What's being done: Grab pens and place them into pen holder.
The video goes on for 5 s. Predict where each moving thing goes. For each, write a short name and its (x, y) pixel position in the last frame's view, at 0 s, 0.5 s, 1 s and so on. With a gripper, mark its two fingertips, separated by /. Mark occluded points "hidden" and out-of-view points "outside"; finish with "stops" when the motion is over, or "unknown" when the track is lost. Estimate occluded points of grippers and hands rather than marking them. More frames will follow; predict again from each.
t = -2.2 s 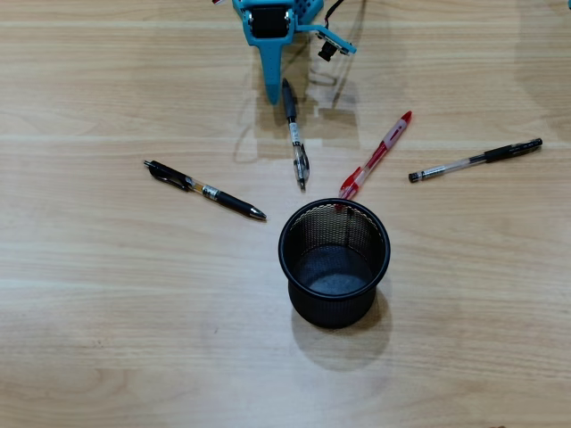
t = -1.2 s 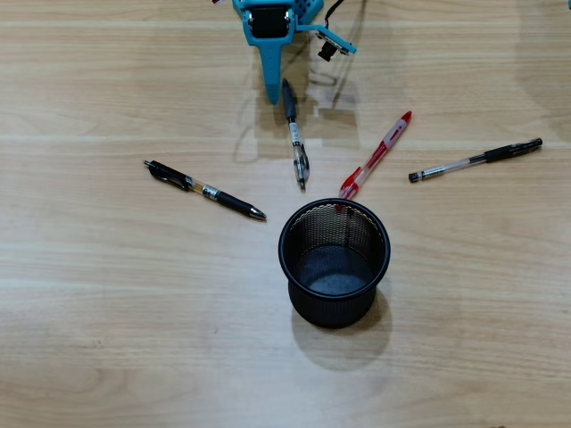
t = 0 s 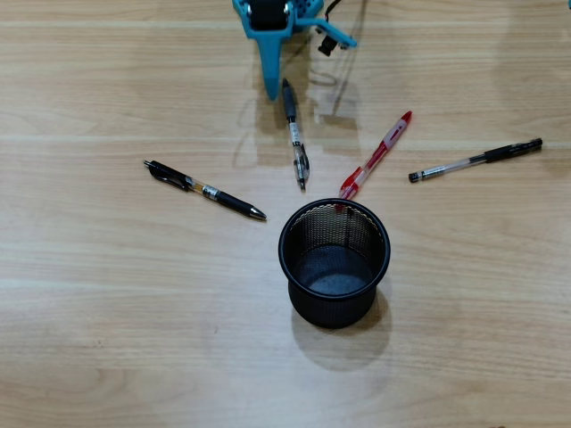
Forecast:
black pen with amber barrel: (205, 191) (205, 191) (205, 191) (205, 191) (205, 191) (205, 191) (204, 189) (200, 185) (220, 178) (276, 167) (331, 156)
blue robot gripper: (272, 100)/(272, 95) (257, 67)/(258, 62) (230, 57)/(234, 53) (218, 104)/(224, 101) (201, 163)/(217, 148) (185, 202)/(211, 169) (192, 207)/(211, 176) (192, 197)/(206, 178) (213, 187)/(226, 175) (267, 178)/(283, 167) (320, 169)/(339, 158)

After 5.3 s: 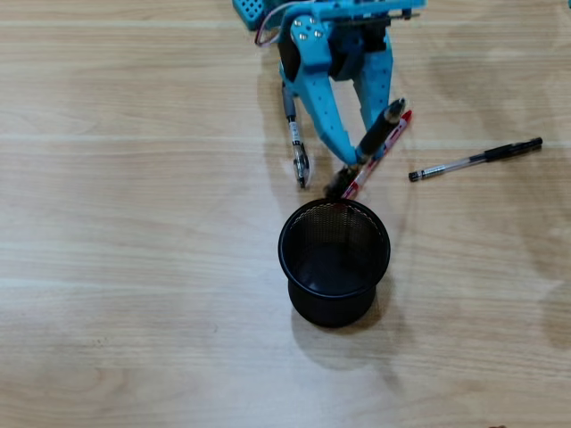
black pen with amber barrel: (364, 150) (350, 199) (325, 238) (317, 267) (324, 273) (319, 270) stops
blue robot gripper: (352, 163)/(373, 153) (350, 197)/(375, 191) (347, 208)/(373, 202) (334, 191)/(354, 187) (303, 125)/(312, 126) (278, 70)/(286, 71) (277, 60)/(291, 59) (279, 78)/(309, 73) (279, 101)/(316, 95) (275, 130)/(315, 122) (275, 141)/(314, 131)

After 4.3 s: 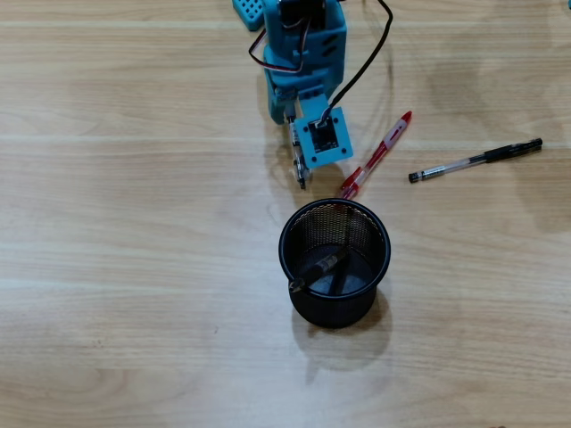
clear pen with gray grip: (294, 135) (294, 135) (296, 135) (302, 134) (307, 123) (310, 95) (339, 109) (350, 147) (355, 200) (342, 254) (335, 274)
blue robot gripper: (278, 124)/(316, 116) (270, 140)/(314, 130) (282, 142)/(313, 132) (293, 139)/(314, 133) (297, 131)/(315, 126) (302, 110)/(321, 105) (328, 120)/(349, 116) (339, 157)/(362, 153) (344, 207)/(367, 202) (334, 235)/(366, 226) (351, 177)/(372, 174)

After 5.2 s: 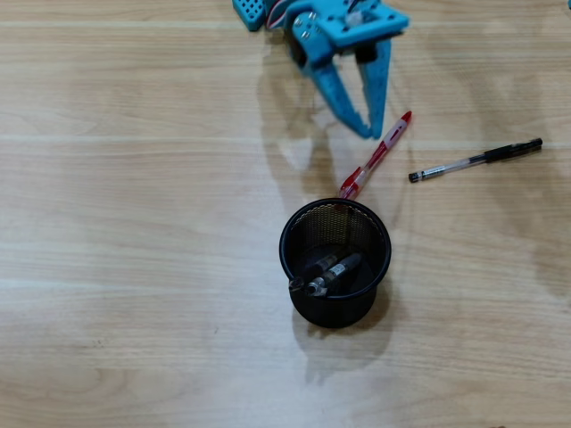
red pen: (375, 160) (375, 160) (375, 160) (375, 160) (375, 160) (375, 160) (375, 160) (375, 160) (375, 160) (392, 167) (399, 172)
blue robot gripper: (367, 137)/(377, 138) (384, 115)/(394, 115) (401, 93)/(411, 92) (389, 87)/(410, 92) (374, 85)/(403, 100) (368, 88)/(400, 108) (377, 122)/(410, 142) (368, 135)/(398, 154) (370, 150)/(398, 169) (386, 160)/(406, 174) (391, 167)/(407, 178)

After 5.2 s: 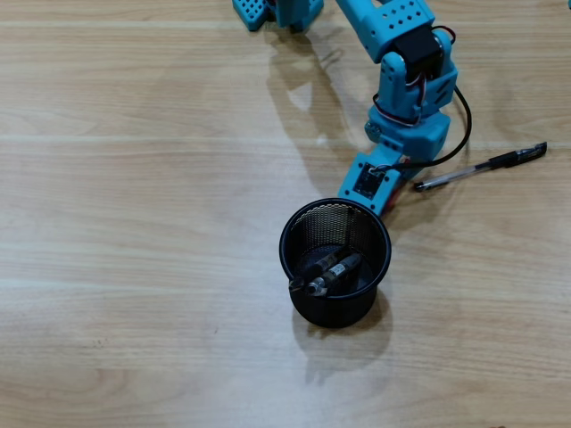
red pen: (399, 173) (351, 122) (346, 119) (346, 155) (343, 204) (344, 224) (337, 227) stops
blue robot gripper: (391, 169)/(406, 179) (346, 117)/(361, 128) (339, 125)/(359, 126) (333, 172)/(357, 167) (331, 220)/(354, 216) (341, 235)/(366, 230) (356, 236)/(385, 227) (455, 180)/(461, 177) (467, 135)/(467, 131) (474, 114)/(469, 108) (476, 130)/(468, 121)

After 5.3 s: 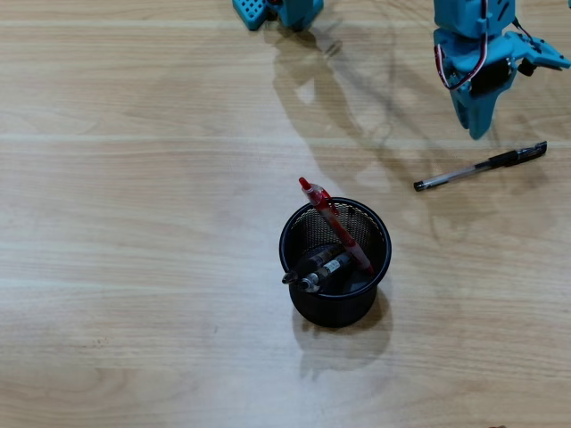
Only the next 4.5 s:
clear pen with black cap: (481, 167) (481, 167) (480, 165) (477, 153) (476, 131) (471, 113) (471, 113) (471, 113) (471, 113) (465, 102)
blue robot gripper: (476, 139)/(467, 128) (510, 164)/(469, 125) (478, 181)/(445, 136) (454, 166)/(432, 129) (437, 140)/(429, 124) (444, 133)/(435, 118) (488, 129)/(461, 96) (482, 115)/(453, 83) (480, 128)/(454, 96) (467, 113)/(455, 96)

